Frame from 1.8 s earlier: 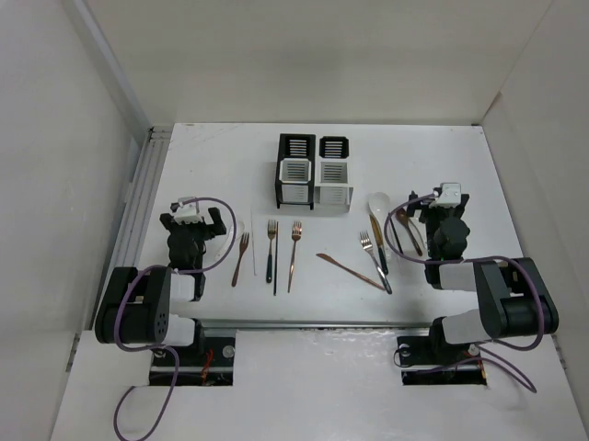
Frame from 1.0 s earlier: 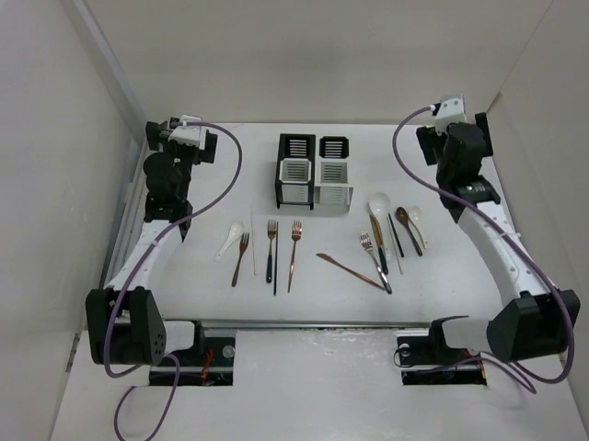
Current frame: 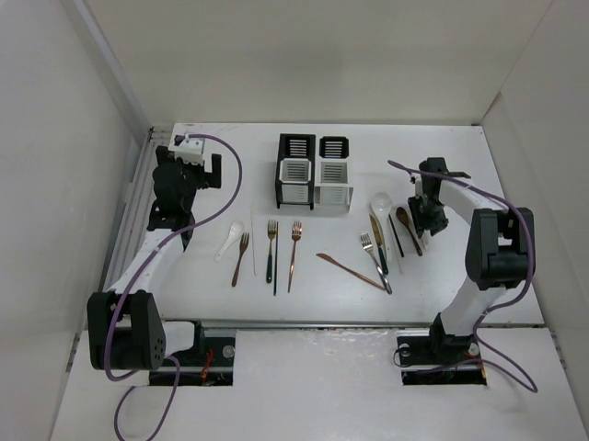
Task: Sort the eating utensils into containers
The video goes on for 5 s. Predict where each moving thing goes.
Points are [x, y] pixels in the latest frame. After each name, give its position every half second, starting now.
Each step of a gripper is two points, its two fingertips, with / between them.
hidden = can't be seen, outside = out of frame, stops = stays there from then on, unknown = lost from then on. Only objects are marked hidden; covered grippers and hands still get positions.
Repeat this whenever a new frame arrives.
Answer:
small white ceramic spoon: [418, 225] [419, 225] [385, 180] [346, 128] hidden hidden hidden [329, 147] stops
robot's left gripper: [180, 155]/[217, 161] [181, 157]/[217, 163] [181, 157]/[218, 164] [183, 160]/[219, 167] [185, 167]/[220, 173] [185, 166]/[220, 172] [185, 166]/[220, 172] [190, 165]/[224, 172] [199, 166]/[232, 177] [200, 175]/[233, 186] [200, 179]/[232, 193]
robot's right gripper: [420, 237]/[431, 235] [423, 235]/[424, 234] [425, 209]/[428, 208] [340, 103]/[343, 103] [333, 146]/[336, 146] [329, 147]/[336, 146] [327, 131]/[351, 128] [360, 212]/[371, 210] [377, 231]/[390, 231] [379, 233]/[391, 233] [380, 229]/[384, 229]

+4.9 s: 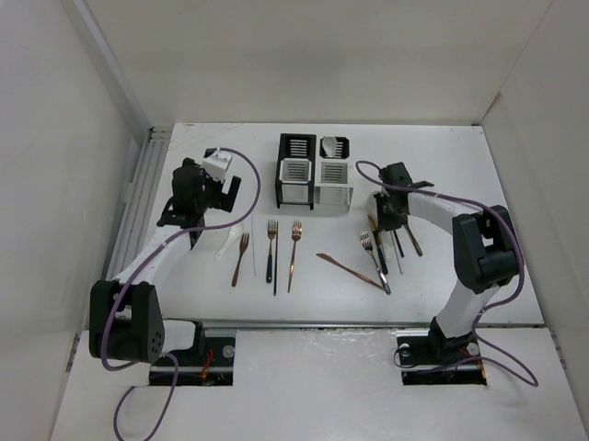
large white spoon: [381, 222] [385, 187] [368, 135] [350, 101] [347, 116] [346, 134] stops
robot's left gripper: [200, 178]/[232, 191] [201, 181]/[233, 195] [199, 182]/[231, 195] [198, 188]/[230, 199] [197, 198]/[226, 208] [197, 204]/[224, 217] [212, 224]/[228, 239] [221, 231]/[237, 246] [224, 238]/[240, 250] [222, 242]/[232, 249] [225, 245]/[228, 248]
robot's right gripper: [380, 230]/[383, 230] [385, 216]/[389, 216] [360, 114]/[364, 114] [345, 112]/[349, 113] [340, 128]/[344, 128] [336, 134]/[352, 135] [341, 117]/[361, 118] [347, 130]/[368, 129] [349, 134]/[370, 132] [354, 134]/[376, 132] [358, 135]/[380, 134]

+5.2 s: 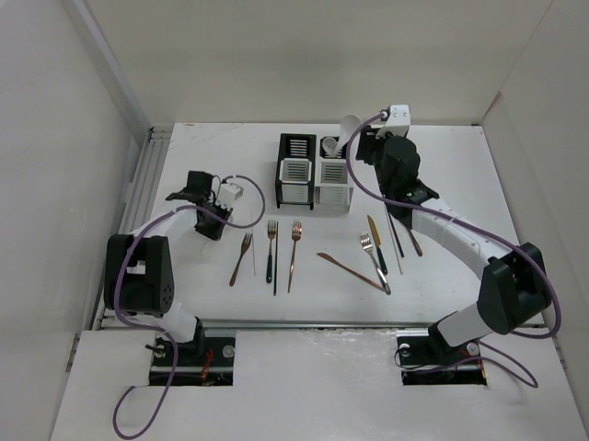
small white ceramic spoon: [215, 231] [245, 106] [318, 112] [331, 121] [339, 141] [339, 151] [339, 152] [339, 152] [339, 152] hidden hidden
brown wooden spoon: [409, 230] [409, 230] [409, 230] [409, 230] [409, 230] [409, 230] [409, 230] [408, 231] [385, 120] [336, 116] [326, 125]
robot's left gripper: [217, 234]/[221, 236] [252, 105]/[256, 108] [320, 119]/[324, 121] [339, 120]/[342, 122] [332, 133]/[342, 137] [322, 128]/[338, 135] [278, 106]/[298, 111] [249, 131]/[269, 134] [234, 143]/[256, 145] [214, 145]/[236, 145] [212, 146]/[234, 146]
robot's right gripper: [363, 134]/[384, 133] [377, 126]/[396, 126] [403, 137]/[423, 139] [415, 147]/[435, 150] [408, 159]/[443, 160] [415, 209]/[431, 207] [405, 234]/[420, 232] [410, 233]/[410, 233] [391, 128]/[391, 128] [327, 127]/[327, 127] [329, 135]/[329, 135]

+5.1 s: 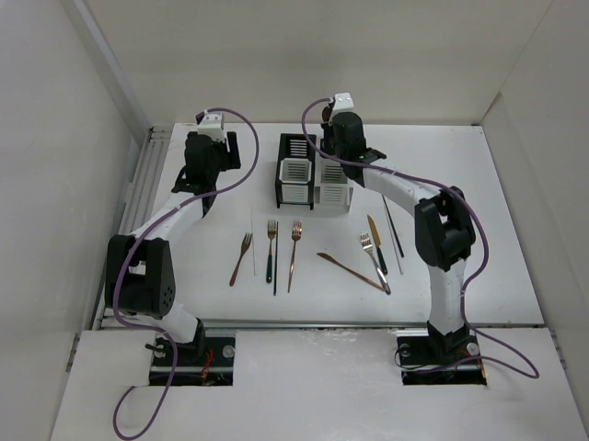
brown wooden fork: [241, 258] [241, 258] [241, 258] [241, 258] [238, 256] [234, 253] [226, 171] [285, 103] [301, 123] [303, 142] [304, 143]
white chopstick: [253, 241] [253, 241] [253, 241] [253, 241] [253, 241] [265, 242] stops
robot's left gripper: [213, 148]/[235, 148] [224, 185]/[244, 195] [234, 225]/[247, 237] [238, 243]/[250, 255] [234, 256]/[240, 261] [233, 254]/[235, 256] [225, 174]/[227, 175] [286, 105]/[287, 107] [300, 129]/[302, 131] [291, 136]/[302, 142] [260, 126]/[273, 132]
robot's right gripper: [327, 136]/[329, 135] [324, 134]/[342, 131] [343, 121]/[360, 118] [339, 126]/[355, 123] [348, 134]/[365, 132] [356, 132]/[374, 130] [361, 128]/[377, 127] [371, 126]/[387, 125] [395, 139]/[419, 140] [391, 191]/[403, 191] [365, 248]/[374, 246]

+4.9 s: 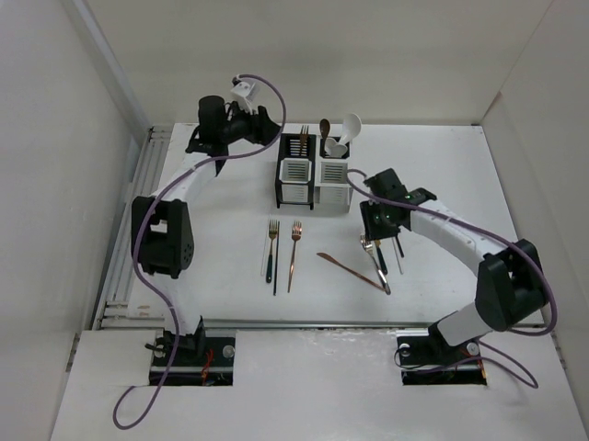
silver fork: [375, 262] [375, 262] [375, 262] [352, 205] [296, 119] [289, 126] [292, 134] [292, 143] stops
robot's left gripper: [269, 121]/[282, 128] [250, 147]/[264, 152] [249, 143]/[263, 148] [245, 144]/[259, 149] [229, 150]/[246, 154] [223, 150]/[241, 154] [225, 154]/[242, 159] [241, 173]/[256, 182] [280, 213]/[291, 230] [290, 244]/[303, 259] [298, 244]/[305, 250]
robot's right gripper: [368, 239]/[377, 237] [367, 262]/[375, 261] [373, 262]/[373, 262] [358, 221]/[358, 221] [297, 110]/[297, 110] [287, 119]/[287, 119] [289, 130]/[291, 129] [291, 141]/[310, 133] [340, 152]/[374, 147] [361, 196]/[393, 196] [382, 202]/[412, 206]

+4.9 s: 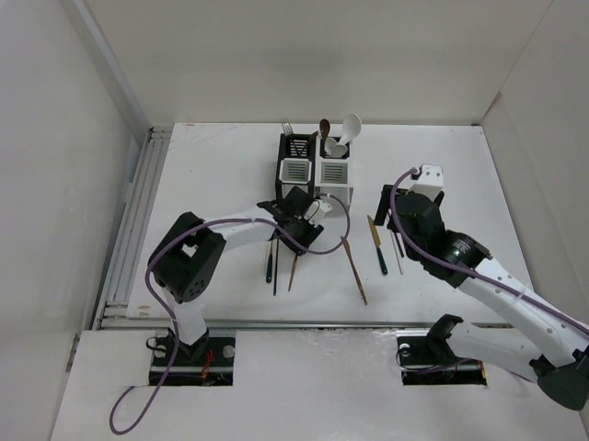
copper fork: [296, 255] [297, 255] [302, 184] [298, 118] [297, 113] [301, 134] [309, 138] stops
gold fork with dark green handle: [271, 251] [258, 246] stops
black chopstick: [276, 258] [261, 252] stops
white chopstick: [265, 242] [251, 239] stops
robot's left gripper: [297, 244]/[305, 252] [305, 247]/[306, 249] [319, 199]/[321, 201] [299, 87]/[301, 88] [296, 104]/[298, 104] [287, 129]/[299, 135] [264, 130]/[272, 141] [249, 232]/[253, 239] [247, 242]/[250, 249] [253, 243]/[255, 251] [250, 247]/[253, 254]
robot's right gripper: [381, 202]/[411, 205] [400, 201]/[429, 207] [411, 189]/[435, 194] [390, 144]/[408, 148] [400, 122]/[418, 128] [403, 122]/[430, 129] [379, 148]/[410, 149] [363, 172]/[393, 169] [365, 177]/[395, 175] [365, 183]/[395, 181] [369, 189]/[399, 187]

